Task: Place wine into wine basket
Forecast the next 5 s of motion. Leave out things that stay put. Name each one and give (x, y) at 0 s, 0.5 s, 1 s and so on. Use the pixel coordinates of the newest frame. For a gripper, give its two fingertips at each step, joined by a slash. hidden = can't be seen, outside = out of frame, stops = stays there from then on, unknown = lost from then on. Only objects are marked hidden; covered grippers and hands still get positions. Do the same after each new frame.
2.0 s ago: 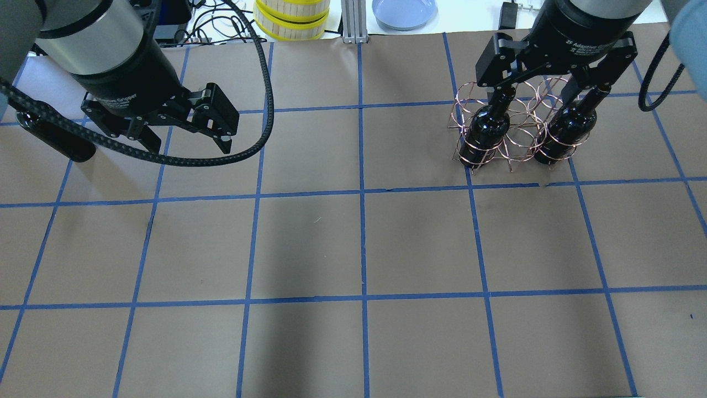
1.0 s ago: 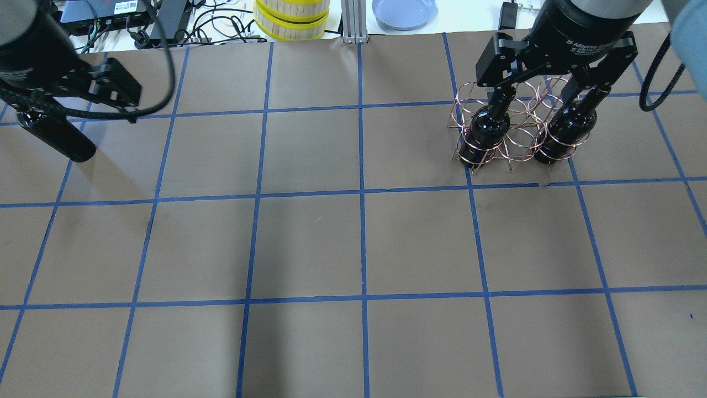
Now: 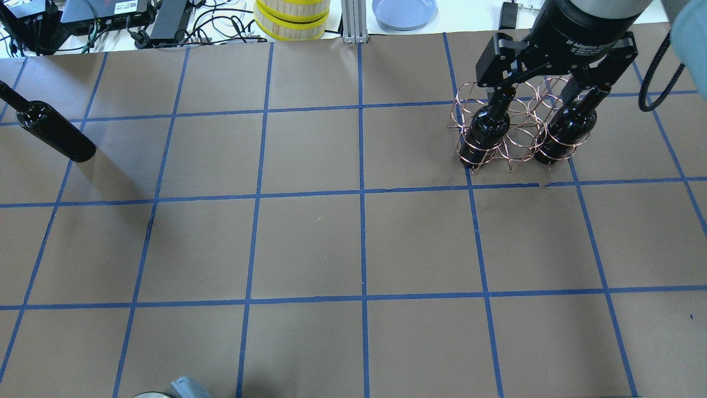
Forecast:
dark wine bottle: (52, 127) (52, 127) (52, 127) (52, 127) (52, 127) (52, 127) (52, 127) (52, 127) (52, 127) (61, 127) (86, 126)
robot's left gripper: outside outside outside/(10, 107) outside/(14, 99) outside/(26, 95) outside/(25, 92) outside/(28, 92) (3, 91)/(27, 92) (8, 92)/(25, 93) stops

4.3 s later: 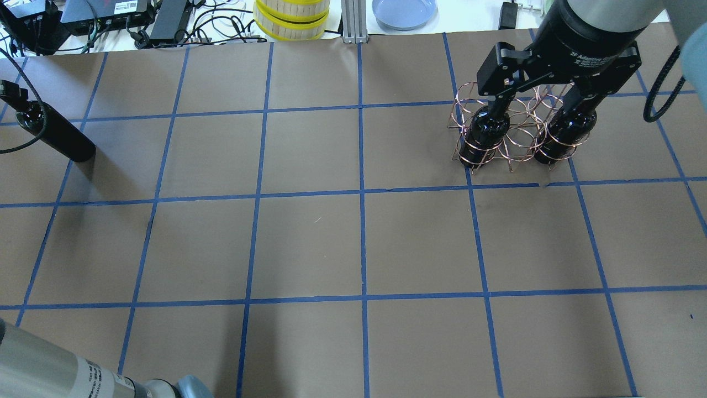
dark wine bottle: (52, 127) (77, 126) (102, 126) (127, 125) (208, 143) (260, 173) (267, 197) (262, 203) (278, 211) stops
robot's left gripper: (9, 93)/(25, 93) (11, 97)/(25, 97) (21, 87)/(35, 87) (88, 82)/(103, 81) (184, 99)/(200, 97) (245, 132)/(262, 129) (245, 160)/(262, 158) (240, 164)/(257, 162) (259, 174)/(276, 172) stops
robot's right gripper: (493, 105)/(562, 106) (494, 106)/(562, 107) (494, 107)/(562, 107) (493, 107)/(562, 108) (493, 101)/(561, 102) (491, 74)/(557, 76) (489, 74)/(555, 76) (496, 77)/(563, 79) (456, 98)/(517, 102) (439, 114)/(498, 117) (436, 119)/(494, 123)

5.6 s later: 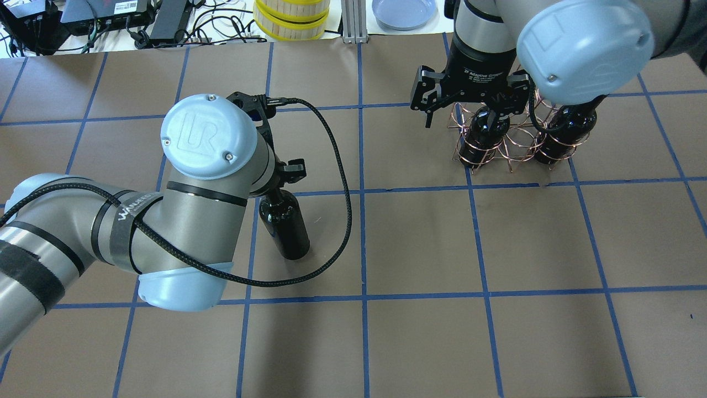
dark wine bottle: (283, 219) (284, 211) (285, 202) (286, 194) (286, 192) (287, 193) (285, 193) (284, 193) (286, 193) (288, 199) (288, 199)
robot's left gripper: (263, 184)/(280, 182) (263, 173)/(280, 170) (265, 165)/(282, 162) (266, 161)/(282, 158) (266, 159)/(283, 156) (267, 160)/(283, 157) (267, 160)/(283, 157) (264, 160)/(280, 156) (265, 160)/(281, 156) (263, 161)/(283, 156) (257, 162)/(288, 154)

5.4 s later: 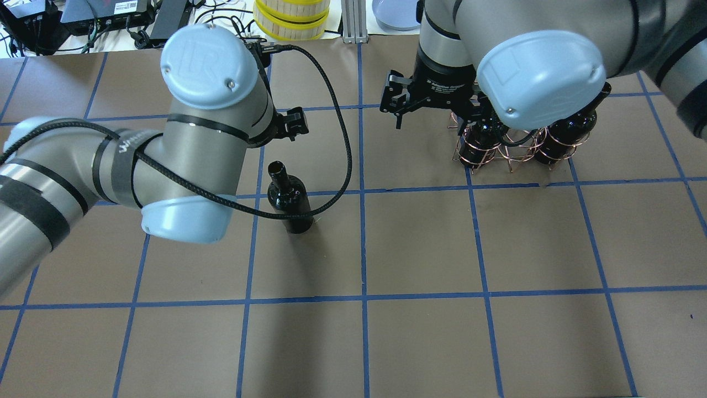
dark wine bottle: (288, 199) (288, 199) (288, 199) (288, 199) (288, 199) (288, 199) (288, 199) (288, 199) (288, 199) (291, 190) (354, 159)
robot's left gripper: (243, 144)/(289, 135) (201, 129)/(257, 122) (128, 130)/(187, 124) (56, 133)/(116, 123) (32, 132)/(89, 128) (23, 137)/(78, 132) (27, 139)/(81, 133) (30, 139)/(84, 134) (32, 140)/(85, 135) (36, 139)/(89, 133) (39, 139)/(91, 132)
robot's right gripper: (400, 123)/(456, 130) (347, 131)/(403, 137) (323, 145)/(378, 149) (281, 155)/(337, 157) (253, 168)/(306, 171) (252, 178)/(301, 178) (255, 177)/(304, 177) (257, 174)/(302, 176) (272, 177)/(289, 177) (275, 172)/(292, 172) (320, 132)/(339, 132)

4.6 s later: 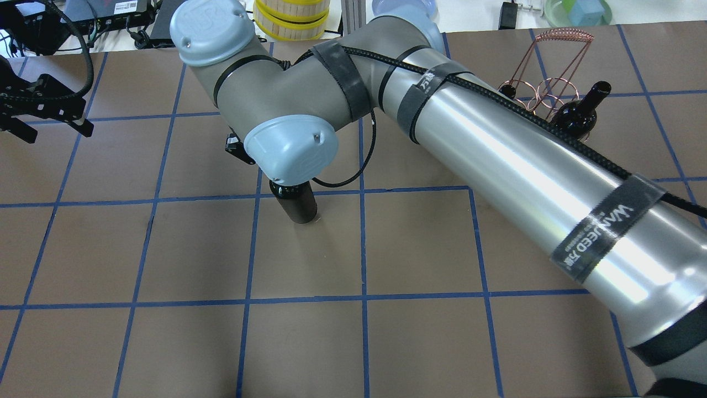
dark wine bottle: (292, 188) (371, 151) (468, 123) (544, 104) (564, 88) (551, 87) (545, 91) (541, 96) (535, 106) (530, 116) (529, 119)
robot's left gripper: (37, 139)/(90, 132) (39, 139)/(91, 132) (41, 139)/(93, 133) (65, 136)/(119, 127) (118, 133)/(175, 122) (155, 132)/(215, 123) (155, 116)/(216, 108) (161, 108)/(221, 103) (167, 109)/(226, 105) (170, 112)/(229, 108) (172, 114)/(231, 110)
robot's right gripper: (278, 167)/(295, 167) (344, 121)/(363, 121) (473, 82)/(495, 79) (566, 63)/(588, 58) (578, 45)/(599, 41) (563, 46)/(582, 43) (557, 55)/(575, 51) (553, 56)/(570, 53) (547, 65)/(564, 62) (539, 81)/(555, 78) (537, 85)/(553, 81)

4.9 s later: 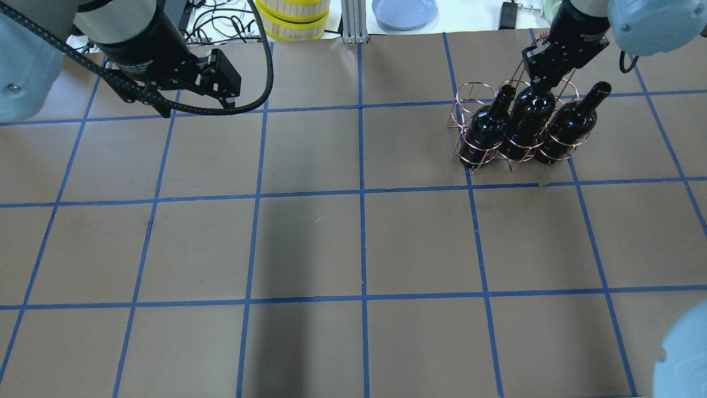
robot's right gripper: (537, 84)/(553, 81) (536, 85)/(553, 81) (526, 82)/(557, 76) (541, 70)/(584, 60) (560, 77)/(624, 63) (558, 107)/(627, 95) (496, 101)/(563, 95) (486, 115)/(549, 108) (504, 100)/(567, 96) (504, 99)/(568, 95) (510, 97)/(575, 96)

